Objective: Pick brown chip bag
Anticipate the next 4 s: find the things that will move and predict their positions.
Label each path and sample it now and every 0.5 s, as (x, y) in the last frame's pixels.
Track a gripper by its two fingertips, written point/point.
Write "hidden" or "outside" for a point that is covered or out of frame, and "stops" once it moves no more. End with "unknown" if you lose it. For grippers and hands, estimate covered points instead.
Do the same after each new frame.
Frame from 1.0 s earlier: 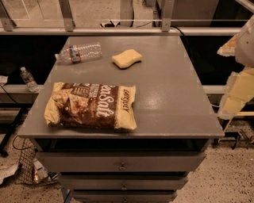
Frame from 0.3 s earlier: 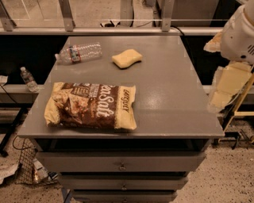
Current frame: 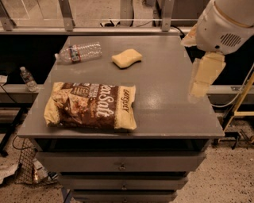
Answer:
brown chip bag: (91, 106) (91, 106) (91, 106) (91, 106) (91, 106) (91, 106) (91, 106) (91, 104) (92, 98)
robot gripper: (194, 101)/(182, 43) (168, 98)/(156, 42) (159, 103)/(148, 47) (132, 119)/(120, 63) (112, 126)/(106, 75) (104, 125)/(101, 79) (98, 122)/(98, 84) (97, 113)/(97, 95) (100, 101)/(100, 92)

